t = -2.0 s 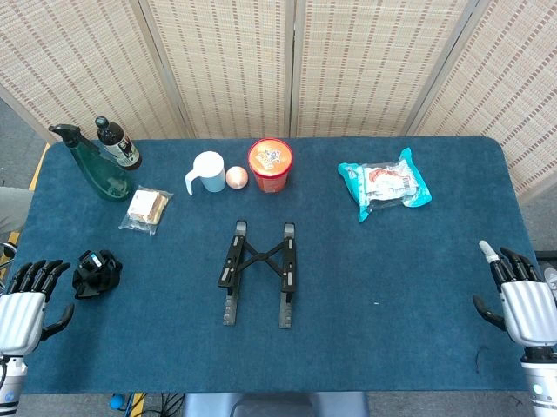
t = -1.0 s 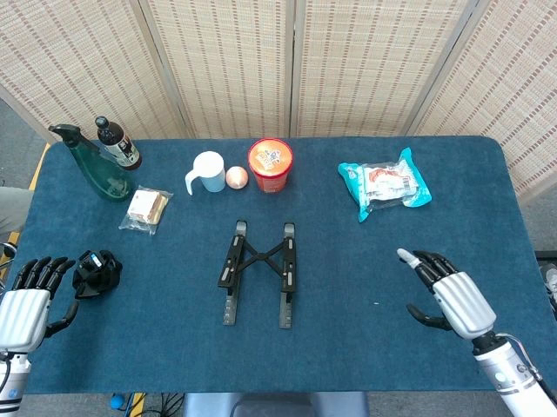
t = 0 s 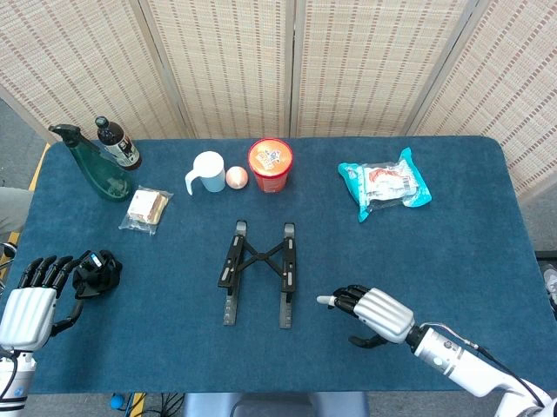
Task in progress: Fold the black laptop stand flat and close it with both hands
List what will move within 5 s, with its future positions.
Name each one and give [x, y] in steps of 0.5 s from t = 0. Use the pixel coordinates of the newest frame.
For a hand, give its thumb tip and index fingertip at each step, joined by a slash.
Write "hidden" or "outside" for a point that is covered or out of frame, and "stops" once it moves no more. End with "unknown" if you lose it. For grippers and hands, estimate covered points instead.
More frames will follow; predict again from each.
black laptop stand: [259, 272] [259, 272] [259, 271] [260, 266] [260, 259] [261, 252] stops
left robot hand: [82, 300]/[84, 257] [78, 302]/[77, 262] [76, 304]/[73, 263] [76, 305]/[73, 264] [74, 306]/[73, 265] [74, 306]/[72, 265] [75, 307]/[72, 266] [71, 309]/[68, 268] stops
right robot hand: [350, 339]/[318, 299] [324, 343]/[289, 308] [304, 333]/[267, 295] [296, 306]/[261, 265] [296, 274]/[267, 229] [303, 267]/[277, 222] [306, 284]/[278, 241] [296, 281]/[269, 239] [291, 277]/[264, 235] [278, 283]/[247, 239] [254, 285]/[219, 240]

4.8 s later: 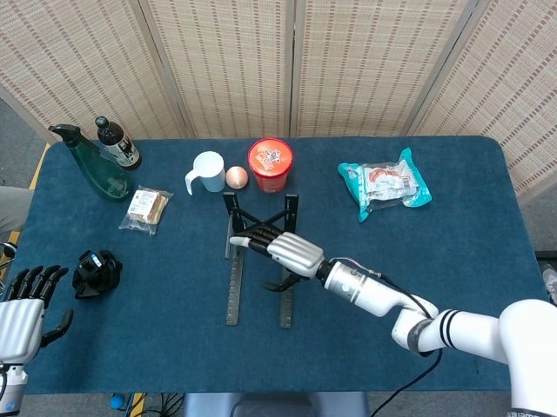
black laptop stand: [261, 252] [261, 252] [261, 252] [261, 252] [261, 252] [261, 252] [261, 252] [261, 252] [261, 255] [260, 275] [260, 275]
left robot hand: [71, 310]/[68, 268] [69, 312]/[65, 270] [72, 312]/[68, 270] [74, 312]/[70, 270] [72, 312]/[68, 270] [69, 312]/[66, 270] [71, 307]/[68, 265] [75, 305]/[73, 264] [79, 300]/[77, 259] [88, 284]/[88, 243] [131, 259]/[141, 216]
right robot hand: [265, 286]/[231, 240] [236, 284]/[202, 240] [233, 283]/[200, 240] [231, 279]/[200, 238] [231, 272]/[202, 230] [237, 271]/[205, 223] [277, 252]/[252, 184] [288, 243]/[276, 177] [293, 262]/[276, 194] [321, 305]/[292, 230] [336, 303]/[302, 239]

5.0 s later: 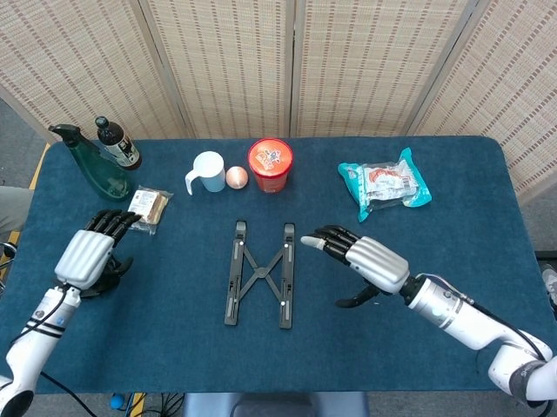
left robot hand: [131, 259]/[141, 216] [172, 255]/[186, 209] [202, 255]/[218, 209] [218, 257]/[234, 211] [225, 259]/[239, 213] [227, 260]/[239, 214] [228, 260]/[240, 214] [230, 260]/[241, 214] [232, 260]/[244, 216] [234, 260]/[248, 217] [235, 262]/[252, 220]
right robot hand: [336, 303]/[302, 239] [333, 306]/[291, 259] [327, 305]/[282, 266] [318, 300]/[275, 266] [307, 301]/[265, 272] [302, 301]/[261, 272] [296, 301]/[255, 274] [288, 302]/[247, 276] [281, 302]/[240, 277] [274, 300]/[233, 276] [268, 298]/[228, 273]

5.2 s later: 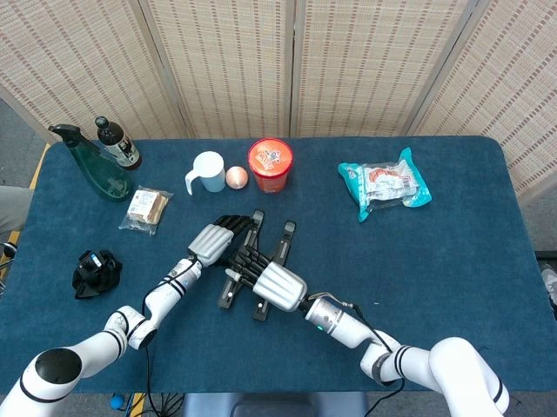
left robot hand: [235, 263]/[253, 222] [234, 265]/[252, 222] [216, 255]/[228, 208] [199, 247]/[204, 197] [188, 244]/[191, 193] [185, 242]/[187, 193] [185, 242]/[186, 193] [189, 243]/[190, 193] [190, 244]/[190, 193] [190, 243]/[191, 192] [178, 241]/[178, 189]
right robot hand: [266, 297]/[226, 271] [266, 297]/[226, 271] [272, 301]/[226, 278] [280, 307]/[227, 285] [280, 304]/[226, 284] [279, 300]/[226, 281] [275, 299]/[224, 278] [274, 295]/[223, 274] [268, 292]/[228, 276] [266, 294]/[215, 272] [291, 275]/[245, 239]

